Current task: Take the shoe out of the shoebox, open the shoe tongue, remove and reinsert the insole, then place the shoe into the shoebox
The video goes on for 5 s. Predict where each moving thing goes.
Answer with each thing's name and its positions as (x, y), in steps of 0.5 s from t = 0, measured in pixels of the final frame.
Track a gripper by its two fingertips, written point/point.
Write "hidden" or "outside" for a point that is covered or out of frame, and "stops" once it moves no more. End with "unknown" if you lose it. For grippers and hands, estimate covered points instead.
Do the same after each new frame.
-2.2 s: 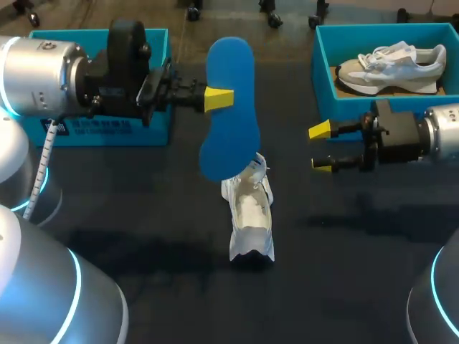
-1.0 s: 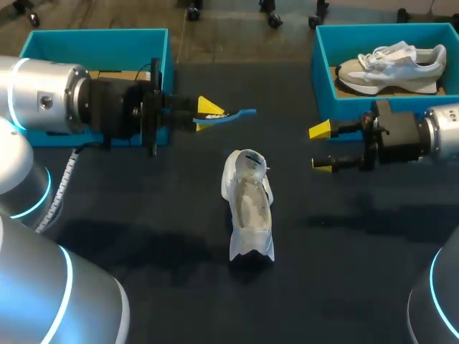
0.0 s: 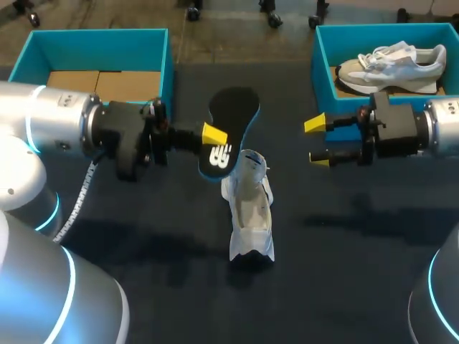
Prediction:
black and blue insole: (229, 133) (229, 142) (243, 148) (260, 155) (263, 148) (266, 144) (269, 149) (273, 154) (270, 160) (265, 162) (261, 162)
robot's left gripper: (226, 142)/(226, 144) (227, 155)/(227, 156) (245, 163)/(245, 164) (263, 171)/(263, 172) (272, 166)/(272, 167) (271, 164)/(270, 167) (257, 155)/(249, 172) (236, 149)/(223, 167) (235, 139)/(215, 161) (236, 137)/(213, 159) (247, 136)/(216, 153)
robot's right gripper: (305, 131)/(309, 157) (298, 121)/(304, 148) (286, 123)/(289, 141) (277, 126)/(279, 139) (271, 130)/(272, 137) (270, 131)/(270, 133) (275, 135)/(275, 136) (277, 143)/(277, 144) (273, 149)/(273, 150) (269, 151)/(269, 152) (264, 149)/(264, 150)

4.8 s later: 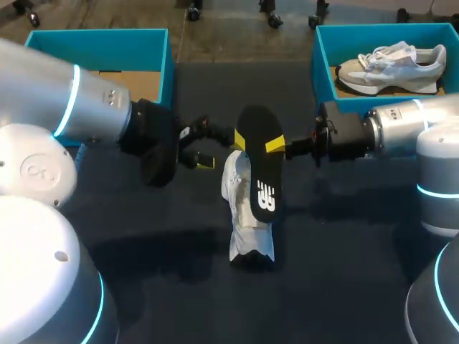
black and blue insole: (262, 162) (259, 163) (255, 166) (253, 165) (253, 163) (251, 164) (249, 164) (248, 163) (251, 162) (258, 160) (267, 159)
robot's left gripper: (243, 145)/(215, 162) (253, 125)/(218, 143) (258, 112)/(219, 132) (268, 111)/(225, 126) (268, 119)/(223, 129) (272, 120)/(228, 129) (280, 116)/(235, 123) (281, 108)/(236, 116) (272, 106)/(229, 121) (259, 103)/(220, 124) (250, 102)/(217, 128)
robot's right gripper: (266, 151)/(266, 152) (263, 151)/(263, 152) (259, 155)/(259, 156) (256, 155)/(257, 156) (257, 153)/(257, 154) (255, 153)/(255, 154) (252, 153)/(252, 154) (252, 151)/(252, 152) (253, 150)/(253, 151) (261, 148)/(261, 149) (271, 145)/(271, 146)

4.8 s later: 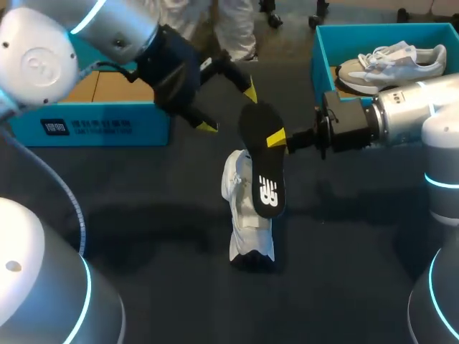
black and blue insole: (264, 158) (270, 161) (268, 158) (265, 156) (262, 155) (257, 155) (250, 155) (248, 154) (247, 155) stops
robot's left gripper: (254, 100)/(218, 126) (250, 102)/(217, 129) (255, 86)/(231, 119) (238, 93)/(220, 125) (236, 101)/(225, 130) (238, 113)/(234, 136) (244, 127)/(244, 130) (248, 128)/(248, 132) (250, 127)/(249, 134) (251, 131)/(250, 133) (250, 133)/(249, 135)
robot's right gripper: (267, 145)/(268, 146) (274, 148)/(274, 149) (271, 144)/(271, 146) (274, 145)/(274, 146) (271, 141)/(271, 142) (260, 142)/(261, 143) (253, 142)/(253, 143) (251, 142)/(251, 143) (250, 142)/(250, 143) (249, 142)/(250, 143) (256, 142)/(262, 157)

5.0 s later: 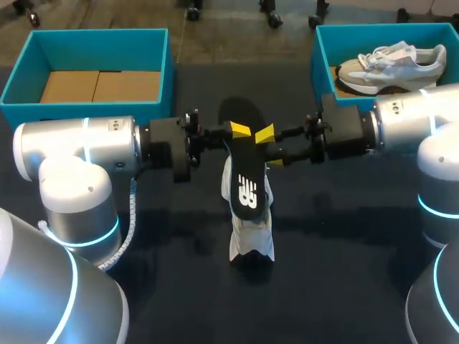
black and blue insole: (245, 156) (242, 153) (242, 152) (241, 149) (241, 146) (242, 133) (247, 137) (246, 145) (245, 152) (244, 160) (249, 179)
robot's left gripper: (250, 133)/(249, 135) (247, 131)/(247, 134) (249, 133)/(248, 136) (247, 132)/(246, 135) (247, 132)/(247, 135) (248, 131)/(248, 134) (251, 140)/(251, 143) (253, 146)/(253, 149) (253, 147)/(253, 150) (249, 165)/(249, 168) (258, 189)/(258, 191)
robot's right gripper: (256, 142)/(262, 157) (271, 150)/(288, 161) (275, 161)/(292, 156) (281, 163)/(293, 150) (281, 161)/(292, 144) (287, 183)/(293, 150) (292, 193)/(294, 155) (291, 195)/(295, 157) (301, 201)/(301, 161) (309, 204)/(303, 164) (309, 213)/(301, 175)

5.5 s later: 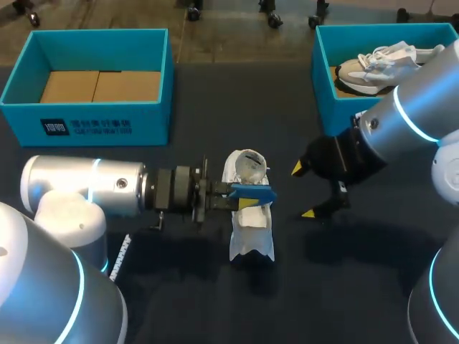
black and blue insole: (252, 194) (250, 196) (246, 199) (249, 201) (253, 204) (254, 206) stops
robot's left gripper: (258, 197)/(258, 200) (254, 199)/(254, 202) (250, 202)/(250, 204) (254, 199)/(254, 202) (258, 208)/(258, 211) (257, 210)/(257, 213) (258, 211)/(258, 213) (257, 210)/(258, 212) (258, 209)/(258, 211) (259, 197)/(259, 209) (255, 199)/(255, 210)
robot's right gripper: (306, 215)/(297, 178) (306, 213)/(297, 176) (294, 214)/(285, 177) (288, 218)/(278, 182) stops

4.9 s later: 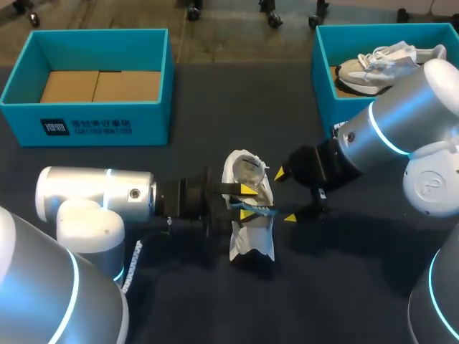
robot's left gripper: (257, 196)/(257, 210) (251, 213)/(250, 216) (252, 206)/(252, 209) (252, 201)/(251, 213) (250, 212)/(249, 214) (251, 209)/(250, 210) (254, 201)/(253, 215) (249, 214)/(249, 216) (244, 211)/(244, 213) (250, 205)/(248, 219) (248, 218)/(248, 219)

